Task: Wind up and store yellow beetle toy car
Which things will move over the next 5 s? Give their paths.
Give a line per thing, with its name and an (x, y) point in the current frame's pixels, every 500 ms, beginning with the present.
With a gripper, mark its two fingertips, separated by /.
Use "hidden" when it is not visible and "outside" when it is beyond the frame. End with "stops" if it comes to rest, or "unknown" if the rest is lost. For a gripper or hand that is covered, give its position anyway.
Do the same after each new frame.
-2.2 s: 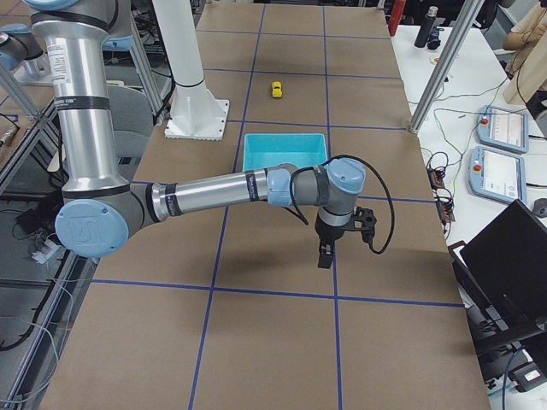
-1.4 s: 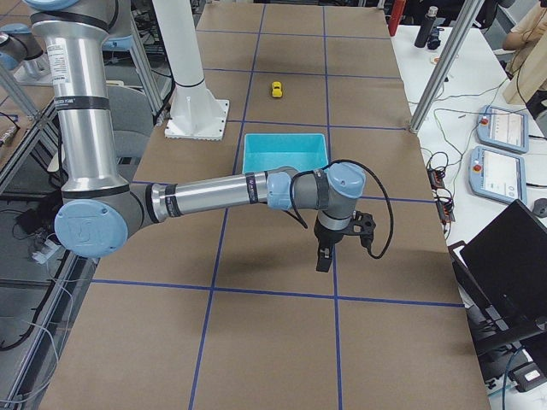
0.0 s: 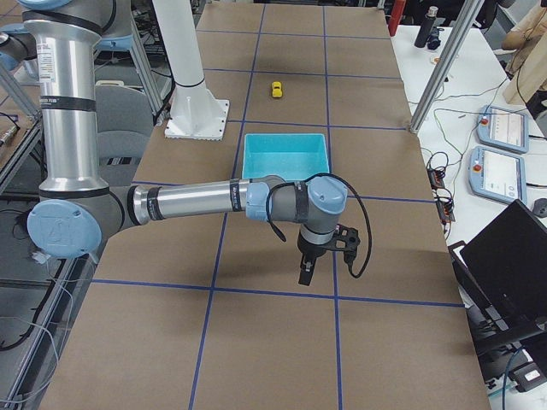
robot's left gripper: outside outside outside/(306, 5) (307, 29)/(292, 34) (288, 61)/(270, 62) (281, 78)/(263, 79) (282, 87)/(265, 88) (284, 87)/(267, 88) (287, 90)/(271, 91) stops

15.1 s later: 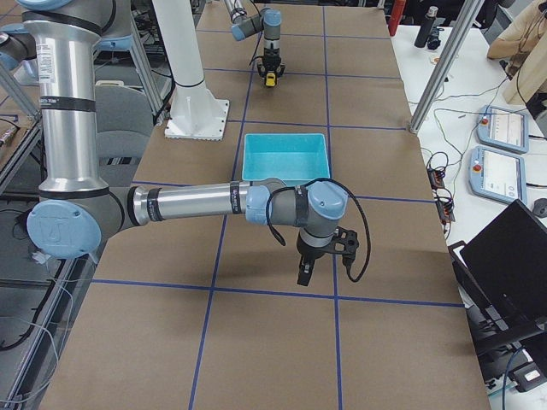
yellow beetle toy car: (270, 79) (270, 78) (270, 77) (270, 77) (269, 78) (269, 88) (268, 99) (268, 105) stops
robot's left gripper: (275, 86)/(266, 86) (274, 85)/(265, 85) (274, 83)/(265, 83) (273, 82)/(264, 82) (274, 82)/(265, 82) (278, 80)/(262, 80) (278, 78)/(262, 78) (279, 74)/(263, 75) (281, 69)/(265, 69) (287, 59)/(271, 60) (298, 44)/(283, 47)

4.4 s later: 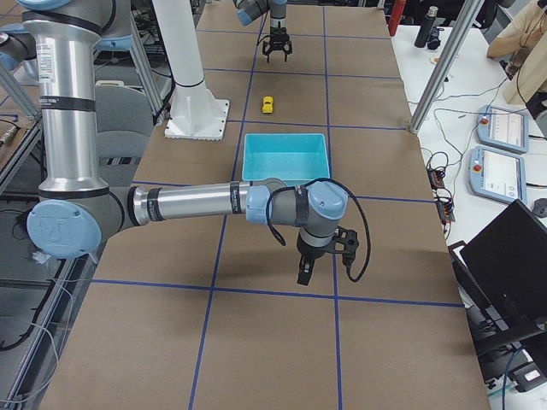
robot's left gripper: (285, 62)/(269, 63) (295, 48)/(280, 51) (308, 26)/(296, 32) (312, 3)/(305, 11) outside outside outside outside stops
robot's right gripper: (307, 253)/(301, 281) (307, 252)/(302, 280) (316, 226)/(315, 253) (328, 183)/(336, 206) (323, 148)/(336, 165) (309, 124)/(324, 138) (293, 104)/(308, 117) (270, 96)/(286, 104) (255, 93)/(272, 99) (256, 102)/(273, 106) (258, 101)/(275, 103)

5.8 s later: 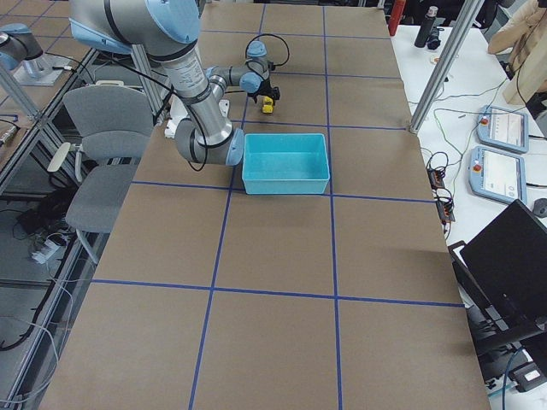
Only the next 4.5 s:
yellow beetle toy car: (268, 105) (266, 100) (265, 96) (267, 113) (269, 129) (273, 148) (276, 162) (276, 167) stops
robot's right gripper: (258, 104)/(274, 106) (262, 104)/(270, 105) (262, 96)/(271, 97) (267, 102)/(277, 104) (265, 126)/(276, 127) (267, 146)/(278, 148) (271, 163)/(281, 164) (272, 167)/(282, 169) (272, 168)/(283, 170) (268, 158)/(290, 162)

